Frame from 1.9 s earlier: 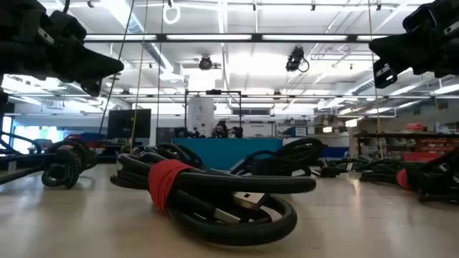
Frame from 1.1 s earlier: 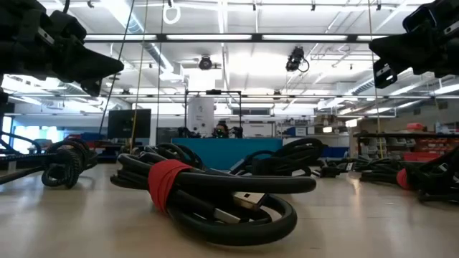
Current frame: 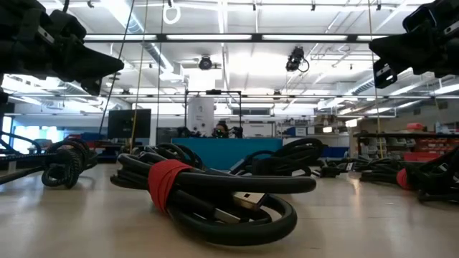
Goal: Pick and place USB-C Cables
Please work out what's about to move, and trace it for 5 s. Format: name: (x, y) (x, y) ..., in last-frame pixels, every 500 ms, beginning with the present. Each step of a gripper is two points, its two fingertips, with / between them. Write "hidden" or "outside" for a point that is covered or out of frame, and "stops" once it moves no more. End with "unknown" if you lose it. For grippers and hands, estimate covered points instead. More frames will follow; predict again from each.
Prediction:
black coiled cable: (370, 166) (370, 166) (370, 166) (370, 166) (370, 166) (370, 166) (370, 166) (371, 166) (371, 166) (341, 138) (297, 112)
robot's left gripper: (124, 68)/(122, 66) (124, 67)/(122, 64) (126, 31)/(125, 27) (123, 20)/(122, 16) (122, 17)/(121, 13) (122, 17)/(121, 13) (122, 17)/(121, 13) (122, 17)/(120, 13) (122, 17)/(120, 13) (122, 17)/(121, 13) (124, 23)/(123, 19)
robot's right gripper: (371, 45)/(369, 47) (371, 45)/(369, 47) outside outside (340, 33)/(343, 40) (336, 86)/(346, 93) (359, 132)/(374, 131) (356, 156)/(370, 154) (375, 177)/(391, 175) (372, 171)/(375, 171) (263, 55)/(265, 58)

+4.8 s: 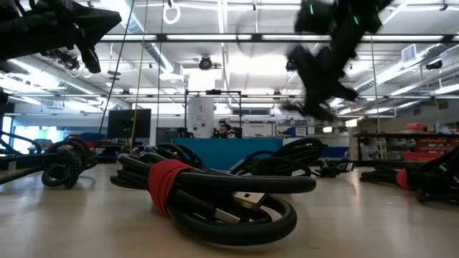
black coiled cable: (310, 111) (278, 113) (246, 115) hidden hidden hidden hidden hidden hidden hidden hidden
robot's left gripper: (124, 21)/(122, 17) (125, 24)/(123, 20) (125, 24)/(123, 20) (125, 24)/(123, 20) (125, 24)/(123, 20) (129, 42)/(128, 38) (136, 35)/(135, 26) (151, 69)/(148, 63) (147, 125)/(142, 125) (150, 151)/(144, 154) (142, 166)/(136, 169)
robot's right gripper: (297, 107)/(299, 109) (251, 54)/(252, 56) (244, 114)/(244, 116) (235, 121)/(235, 122) (237, 124)/(238, 126) (224, 73)/(225, 79) outside outside outside outside outside

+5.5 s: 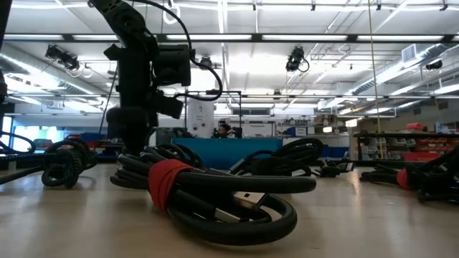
thin black coiled cable: hidden hidden hidden hidden hidden hidden hidden hidden (222, 50) (225, 78) (228, 106)
robot's left gripper: (140, 167)/(139, 168) (163, 137)/(163, 137) (163, 111)/(163, 110) (140, 143)/(138, 144) (126, 163)/(122, 166) (128, 171)/(125, 174) (133, 171)/(133, 171) (168, 131)/(168, 131) (205, 64)/(205, 64) (210, 109)/(210, 109) (214, 143)/(214, 143)

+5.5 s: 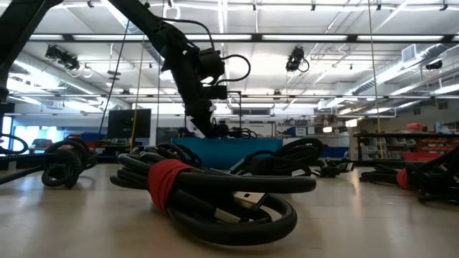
black braided cable bundle: (62, 163) (62, 163) (62, 163) (62, 163) (62, 163) (62, 163) (62, 163) (62, 163) (58, 164) stops
robot's left gripper: (213, 141)/(213, 141) (213, 141)/(213, 141) (212, 138)/(213, 138) (189, 89)/(190, 88) (141, 82)/(147, 79) (92, 66)/(114, 61) (29, 72)/(63, 75) (31, 104)/(68, 109) (18, 141)/(52, 145) (57, 147)/(93, 149) (48, 156)/(87, 159)

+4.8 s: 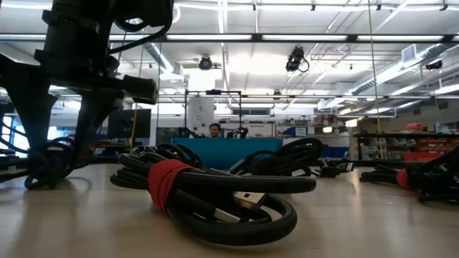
black braided cable bundle: (49, 164) (69, 165) (96, 165) (106, 164) (106, 164) (106, 164) (106, 164) (105, 165) (149, 99) (196, 66) (217, 74)
robot's left gripper: (39, 155)/(76, 158) (58, 157)/(96, 158) (93, 157)/(126, 155) (106, 130)/(135, 129) (97, 127)/(126, 127) (94, 127)/(130, 126) (96, 158)/(136, 158) (100, 173)/(121, 174) (141, 127)/(152, 127) (198, 60)/(203, 60) (217, 79)/(217, 78)

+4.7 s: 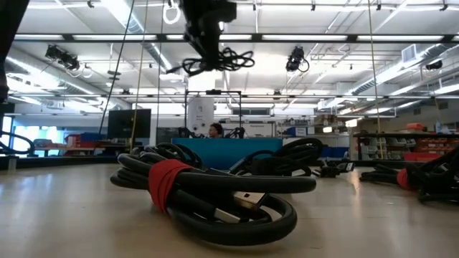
black braided cable bundle: (216, 62) (219, 82) (225, 104) (232, 125) (236, 127) (238, 128) hidden hidden hidden hidden hidden
robot's left gripper: (215, 69)/(217, 68) (215, 88)/(214, 87) (229, 113)/(226, 112) (232, 134)/(230, 133) (235, 135)/(232, 134) (234, 140)/(231, 138) (243, 102)/(244, 95) (220, 52)/(222, 43) (202, 44)/(211, 31) (211, 33)/(221, 27) (210, 35)/(218, 32)
robot's right gripper: outside outside outside outside outside outside outside outside outside (368, 16)/(368, 25) (390, 80)/(393, 90)

